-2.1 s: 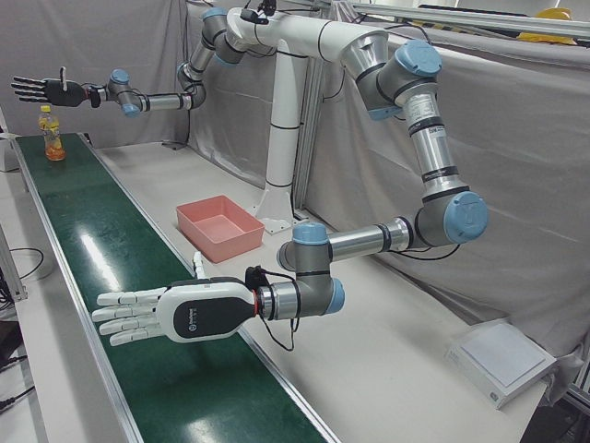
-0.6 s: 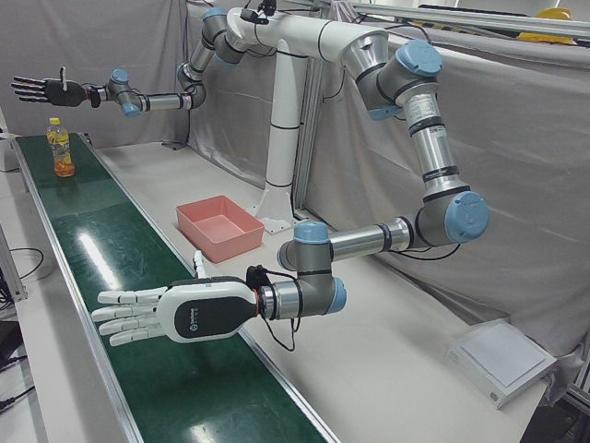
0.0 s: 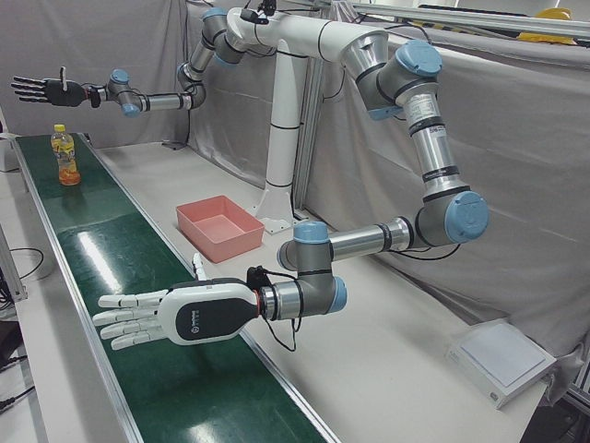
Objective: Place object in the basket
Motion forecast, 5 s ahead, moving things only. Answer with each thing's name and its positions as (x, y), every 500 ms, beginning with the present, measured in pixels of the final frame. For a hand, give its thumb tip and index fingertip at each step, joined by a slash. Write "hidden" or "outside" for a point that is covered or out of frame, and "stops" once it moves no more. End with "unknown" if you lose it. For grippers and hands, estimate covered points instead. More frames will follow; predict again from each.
orange drink bottle with yellow cap: (65, 156) (69, 162) (73, 169) (78, 177) (82, 184) (88, 192) (93, 201) (99, 210) (106, 221) (114, 233) (122, 246)
right hand: (196, 255)/(99, 301) (198, 253)/(99, 301) (198, 257)/(100, 305) (198, 260)/(102, 310) (197, 264)/(104, 314) (198, 260)/(102, 313) (198, 257)/(100, 311) (198, 257)/(100, 309) (198, 256)/(100, 308) (193, 252)/(95, 300) (186, 247)/(88, 290)

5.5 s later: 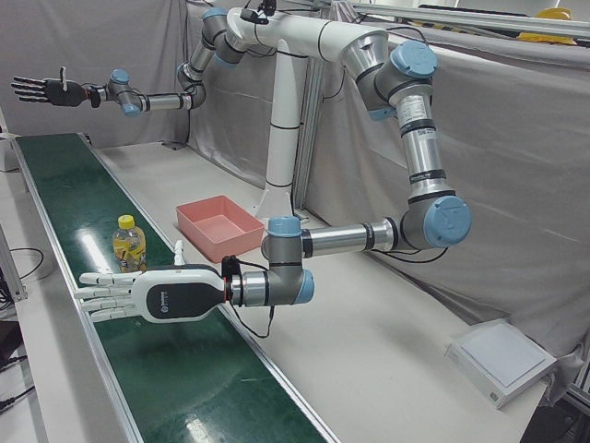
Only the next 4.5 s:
orange drink bottle with yellow cap: (131, 259) (140, 274) (148, 277) (156, 272) (170, 247) (184, 222) (198, 199) (218, 194) (230, 193) (233, 197)
right hand: (179, 242)/(80, 278) (176, 237)/(79, 266) (168, 238)/(105, 254) (162, 237)/(137, 240) (175, 217)/(154, 218) (188, 196)/(171, 196) (201, 176)/(188, 175) (222, 174)/(209, 172) (238, 174)/(215, 170) (252, 175)/(205, 170)

